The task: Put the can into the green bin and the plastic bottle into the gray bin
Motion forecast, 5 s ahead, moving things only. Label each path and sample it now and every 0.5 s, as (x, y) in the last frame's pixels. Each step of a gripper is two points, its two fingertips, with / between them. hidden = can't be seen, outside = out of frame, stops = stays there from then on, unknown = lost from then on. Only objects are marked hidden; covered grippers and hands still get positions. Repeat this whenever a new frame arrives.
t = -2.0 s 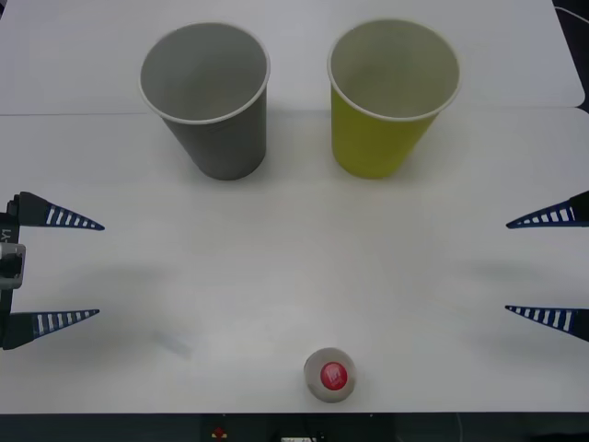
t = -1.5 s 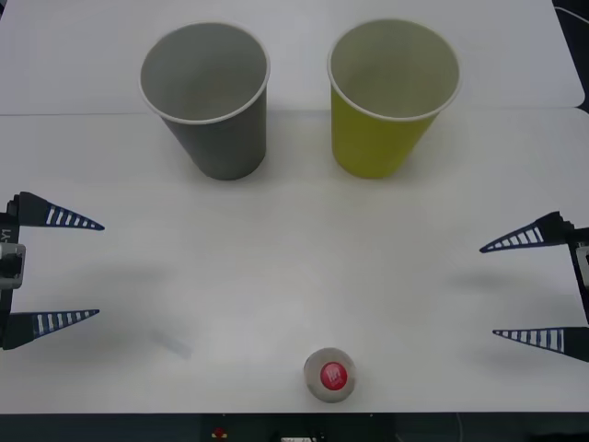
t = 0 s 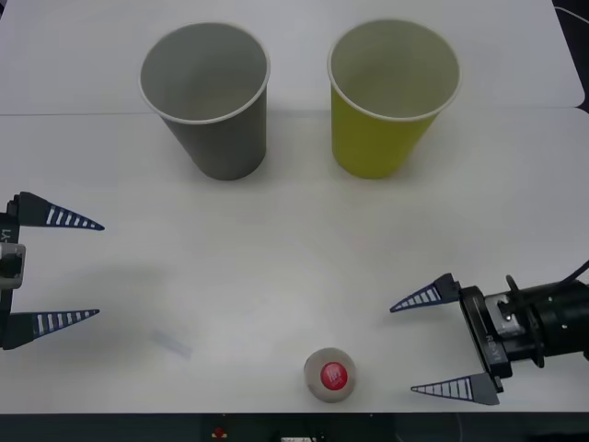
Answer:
plastic bottle with red cap: (329, 375) (329, 375) (330, 375) (334, 371) (352, 350) (370, 329) (387, 305) (402, 271) (395, 224) (366, 164) (319, 104)
robot's right gripper: (415, 386)/(395, 313) (374, 405)/(355, 331) (332, 415)/(317, 341) (319, 401)/(311, 354) (319, 381)/(316, 364) (342, 356)/(339, 339) (374, 322)/(373, 306) (384, 285)/(387, 270) (376, 240)/(383, 226) (350, 189)/(356, 175) (300, 112)/(306, 99)

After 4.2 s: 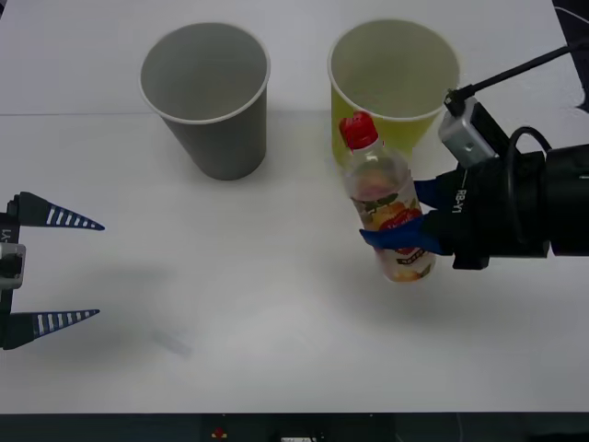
plastic bottle with red cap: (388, 203) (350, 139) (298, 81) (245, 26) (205, 20) (195, 38) (224, 85) (213, 96) (199, 101) (215, 100) (218, 101)
robot's right gripper: (367, 220)/(373, 206) (336, 159)/(341, 145) (275, 83)/(282, 71) (227, 34)/(236, 25) (186, 21)/(197, 12) (170, 33)/(190, 15) (164, 40)/outside (229, 53)/(263, 8) (318, 111)/(330, 55) (407, 186)/(399, 116) (463, 245)/(447, 166)

